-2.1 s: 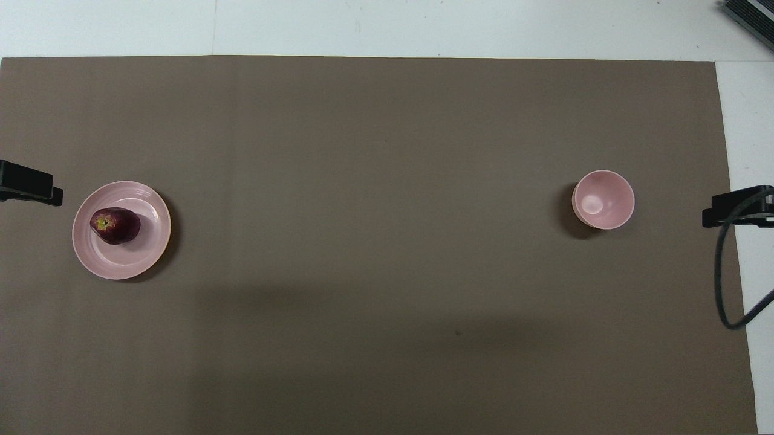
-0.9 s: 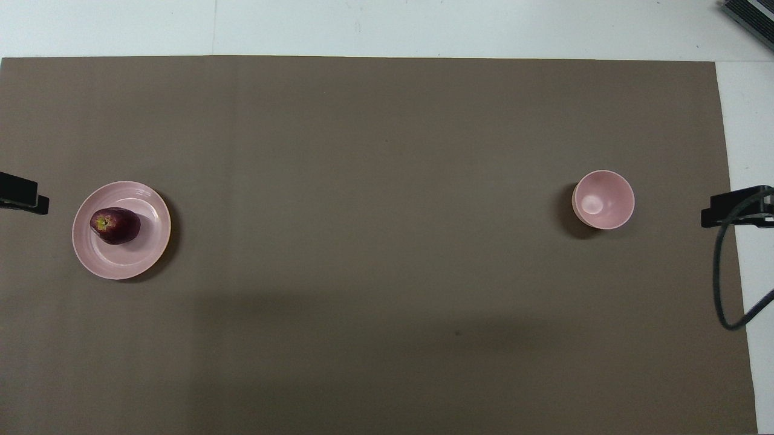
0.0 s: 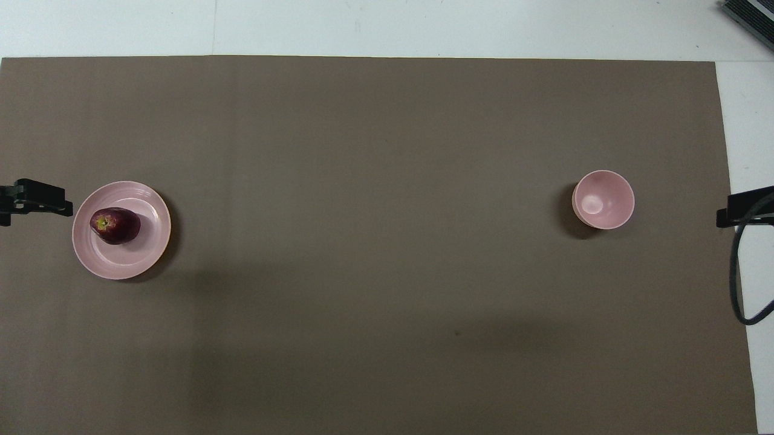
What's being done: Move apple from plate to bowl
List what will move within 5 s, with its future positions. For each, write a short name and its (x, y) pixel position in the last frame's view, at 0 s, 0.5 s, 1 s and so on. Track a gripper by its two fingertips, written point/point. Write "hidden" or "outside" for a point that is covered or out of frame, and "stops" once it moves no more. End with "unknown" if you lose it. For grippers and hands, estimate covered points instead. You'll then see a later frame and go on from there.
dark red apple: (116, 225) (116, 225) (116, 225) (116, 225) (117, 226) (119, 232) (113, 233) (190, 238) (291, 239) (384, 239) (439, 244)
robot's left gripper: (66, 208)/(8, 218) (100, 215)/(50, 225) (124, 220)/(78, 229) (130, 213)/(86, 222) (139, 214)/(96, 224) (141, 223)/(106, 234) (136, 222)/(97, 233) (215, 224)/(179, 244) (311, 219)/(282, 251) (398, 215)/(375, 256) (456, 218)/(434, 263)
robot's right gripper: outside/(723, 219) outside/(722, 220) outside/(716, 220) outside/(714, 220) outside/(713, 221) (739, 231)/(672, 226) (670, 214)/(618, 210) (603, 197)/(563, 195) (557, 197)/(533, 190) (536, 213)/(518, 214) (525, 225)/(508, 226)

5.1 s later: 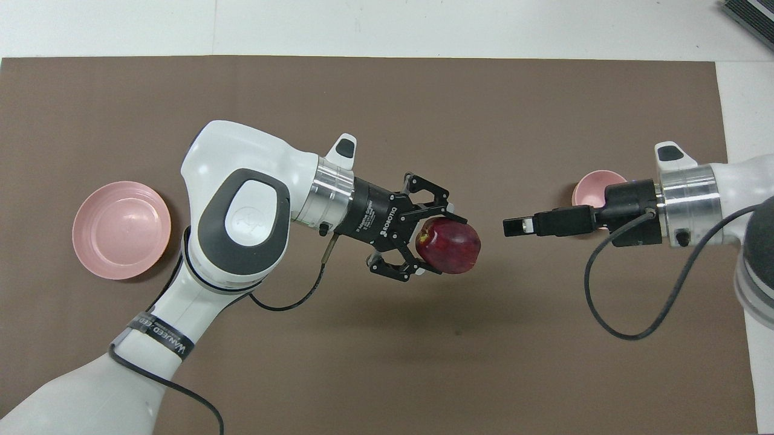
dark red apple: (449, 245) (482, 245) (513, 249) (525, 253) (529, 254) (531, 252) (537, 245) (555, 236) (598, 219) (614, 185) (611, 161)
robot's left gripper: (467, 223)/(445, 267) (507, 225)/(486, 270) (528, 225)/(505, 271) (545, 229)/(521, 275) (547, 230)/(522, 276) (548, 230)/(523, 276) (553, 220)/(528, 268) (525, 209)/(490, 256) (438, 179)/(401, 214) (347, 150)/(304, 177) (246, 140)/(197, 158)
robot's right gripper: (523, 226)/(508, 227) (519, 234)/(503, 234) (522, 237)/(508, 239) (523, 245)/(510, 247) (522, 248)/(511, 248) (523, 248)/(511, 247) (530, 241)/(515, 238) (555, 232)/(534, 228) (614, 216)/(579, 220) (640, 167)/(602, 187) (627, 140)/(593, 167)

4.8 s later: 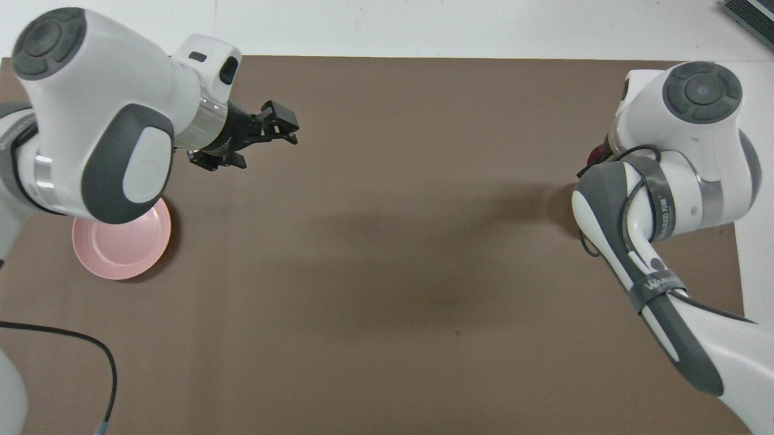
dark red apple: (611, 161) (610, 162) (605, 186) (604, 195) stops
robot's left gripper: (294, 138)/(247, 161) (207, 162)/(153, 169) (133, 183)/(72, 183) (108, 188)/(45, 189) (94, 193)/(29, 195) (83, 193)/(18, 197) (87, 199)/(20, 201) (68, 203)/outside (76, 203)/(8, 206) (68, 203)/outside (62, 201)/outside
robot's right gripper: (629, 148)/(594, 173) (625, 144)/(595, 173) (621, 167)/(596, 197) (622, 174)/(598, 203) (624, 172)/(597, 204) (633, 161)/(599, 193) (672, 174)/(619, 191) (760, 230)/(692, 233) outside/(735, 253) stops

